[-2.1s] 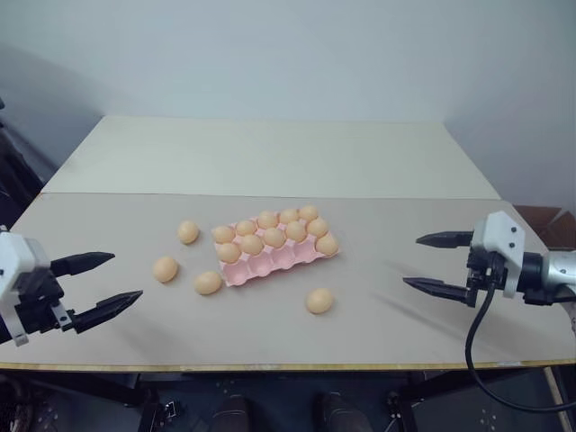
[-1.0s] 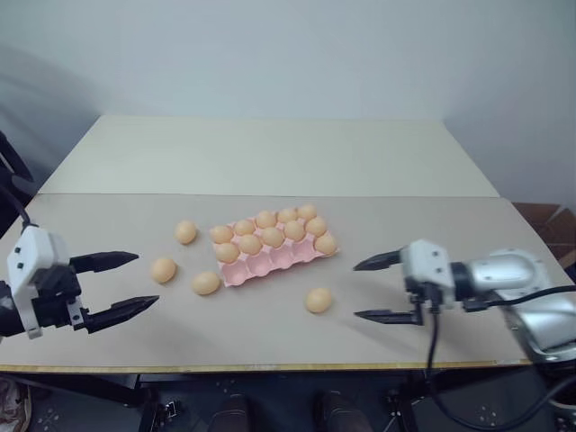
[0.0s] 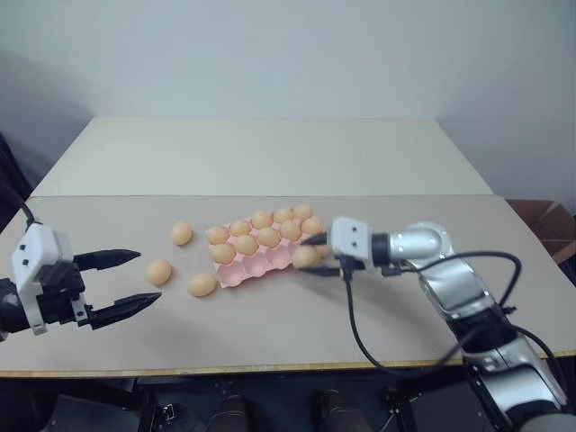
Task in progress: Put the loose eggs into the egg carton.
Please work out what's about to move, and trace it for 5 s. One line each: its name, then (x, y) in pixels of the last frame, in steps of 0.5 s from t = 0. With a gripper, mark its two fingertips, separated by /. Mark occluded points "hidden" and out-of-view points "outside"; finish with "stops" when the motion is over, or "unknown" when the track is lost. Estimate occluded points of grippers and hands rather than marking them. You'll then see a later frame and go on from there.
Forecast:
brown egg: (306, 257) (305, 245) stops
brown egg: (206, 283) (206, 283) (206, 283) (206, 283) (206, 283) (205, 279) (204, 274) (226, 261) (256, 257) (281, 254) (281, 254)
left gripper: (141, 254)/(162, 293) (133, 256)/(156, 295) (123, 260)/(147, 297) (122, 258)/(146, 294) (152, 251)/(172, 286) (186, 258)/(198, 286) (206, 264)/(214, 284) (217, 238)/(228, 266) (235, 223)/(246, 256) (224, 218)/(236, 255) (131, 249)/(154, 284)
right gripper: (301, 243)/(298, 269) (333, 233)/(328, 264) (371, 238)/(366, 276) (392, 240)/(388, 282) (392, 239)/(386, 282) (395, 236)/(388, 279) (399, 234)/(390, 278) (400, 232)/(389, 276) (401, 230)/(389, 273) (401, 228)/(388, 271) (395, 232)/(386, 274)

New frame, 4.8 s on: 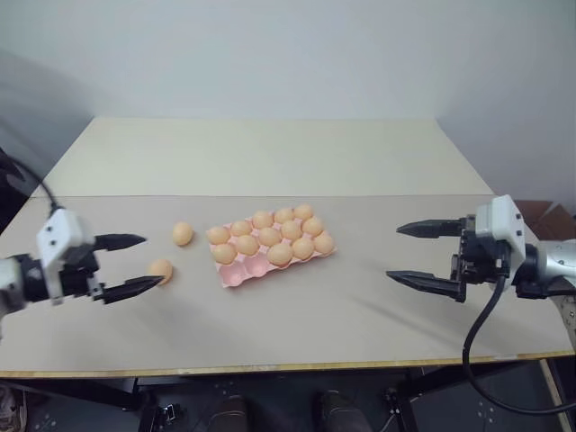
brown egg: (163, 270) (163, 270) (163, 270) (200, 257) (238, 244) (255, 257) stops
left gripper: (147, 239)/(166, 276) (108, 263)/(137, 296) (148, 253)/(181, 269) (192, 245)/(216, 261) (236, 237)/(252, 254) (257, 236)/(272, 266) (172, 224)/(194, 258) (109, 250)/(142, 279) (108, 247)/(143, 274) (157, 216)/(190, 229) (178, 229)/(203, 235)

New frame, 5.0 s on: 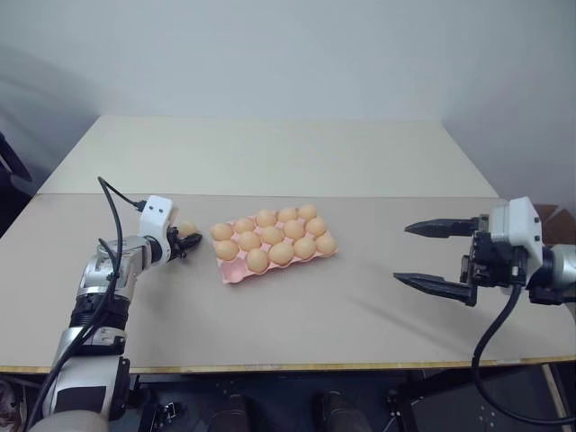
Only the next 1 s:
brown egg: (185, 232) (206, 248) (227, 264)
left gripper: (178, 229)/(203, 235) (203, 235)/(223, 253) (227, 241)/(243, 271)

